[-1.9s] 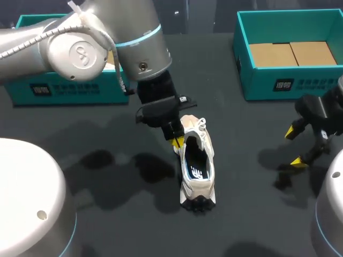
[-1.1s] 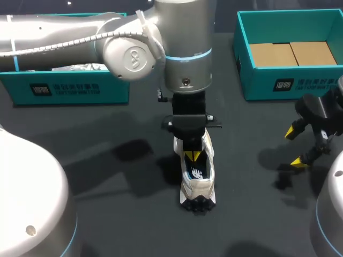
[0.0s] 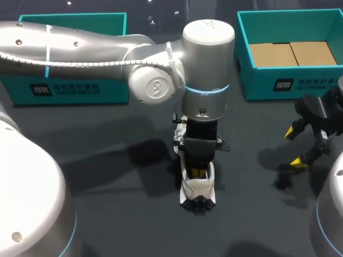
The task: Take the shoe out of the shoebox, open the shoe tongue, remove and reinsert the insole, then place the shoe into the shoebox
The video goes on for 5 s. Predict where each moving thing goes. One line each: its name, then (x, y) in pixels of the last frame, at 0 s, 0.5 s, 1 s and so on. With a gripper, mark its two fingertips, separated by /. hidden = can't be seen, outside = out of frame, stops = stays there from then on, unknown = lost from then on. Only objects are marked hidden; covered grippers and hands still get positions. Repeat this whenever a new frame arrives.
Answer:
robot's left gripper: (198, 176)/(198, 176) (188, 178)/(188, 178) (197, 182)/(197, 182) (190, 187)/(190, 187) (199, 185)/(199, 185) (191, 176)/(191, 176) (188, 181)/(188, 181) (195, 182)/(195, 182) (203, 166)/(203, 166) (201, 166)/(195, 166) (208, 164)/(190, 164)

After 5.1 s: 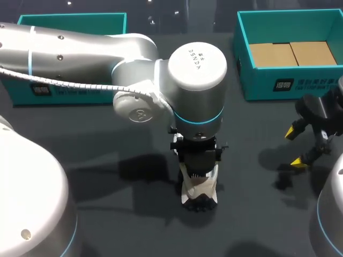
robot's left gripper: (210, 163)/(189, 164) (211, 156)/(187, 158) (209, 155)/(187, 159) (208, 157)/(191, 162) (209, 150)/(185, 157) (202, 137)/(182, 143) (194, 123)/(182, 127) (200, 143)/(192, 146) (206, 151)/(199, 154) (208, 152)/(197, 156) (213, 145)/(186, 162)

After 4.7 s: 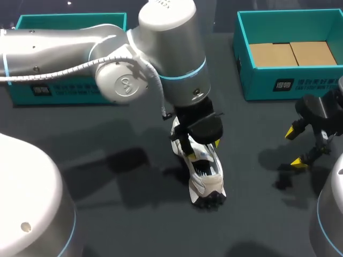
beige sneaker: (198, 161) (198, 161) (198, 161) (198, 161) (198, 161) (198, 161) (198, 161) (198, 161) (198, 161) (196, 151) (188, 126)
robot's left gripper: (212, 147)/(195, 157) (213, 145)/(187, 163) (210, 148)/(197, 175) (210, 152)/(213, 180) (208, 162)/(215, 189) (210, 171)/(218, 197) (211, 181)/(217, 204) (210, 188)/(215, 205) (208, 191)/(212, 204) (211, 194)/(212, 199) (197, 165)/(197, 170)

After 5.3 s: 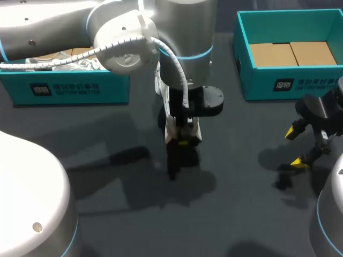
beige sneaker: (178, 102) (176, 91) (133, 48) (106, 29) (77, 17) (48, 6) (45, 3) (47, 3) (56, 9) (62, 14) (62, 18)
robot's left gripper: (183, 140)/(184, 144) (177, 127)/(177, 131) (128, 66)/(127, 70) (109, 59)/(109, 63) (73, 35)/(73, 38) (35, 18)/(34, 20) (24, 11)/(21, 13) (21, 8)/(17, 10) (13, 12)/(8, 12) (12, 11)/(7, 10) (17, 19)/(12, 18)

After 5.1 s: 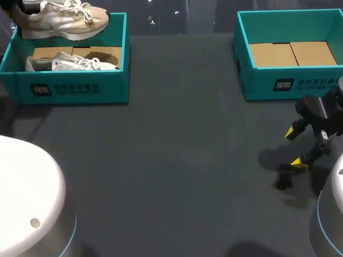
beige sneaker: (62, 19) (66, 25) (72, 35) (75, 39) (78, 44) (78, 46) stops
robot's left gripper: (16, 17)/(11, 16) (23, 22)/(18, 21) (30, 31)/(25, 30) (35, 35)/(31, 34) (38, 40)/(34, 39) (40, 43)/(36, 42) (44, 46)/(35, 44) (51, 36)/(28, 32) (47, 32)/(22, 28) (38, 35)/(10, 31) (41, 47)/(13, 44)

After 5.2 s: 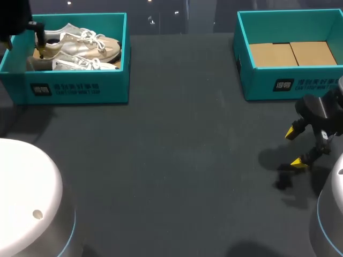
white sneaker with black logo: (72, 72) (72, 72) (72, 72) (72, 72) (69, 63) (66, 54) (63, 43) (57, 25) (60, 18) (76, 28) (99, 48)
robot's left gripper: (39, 53)/(11, 50) (41, 65)/(16, 63) (39, 71)/(21, 69) (39, 76)/(23, 75) (33, 78)/(26, 77) (28, 70)/(24, 69) (17, 46)/(13, 46) (7, 26)/(2, 25) (11, 23)/(7, 22) (23, 27)/(18, 26) (52, 54)/(47, 53)

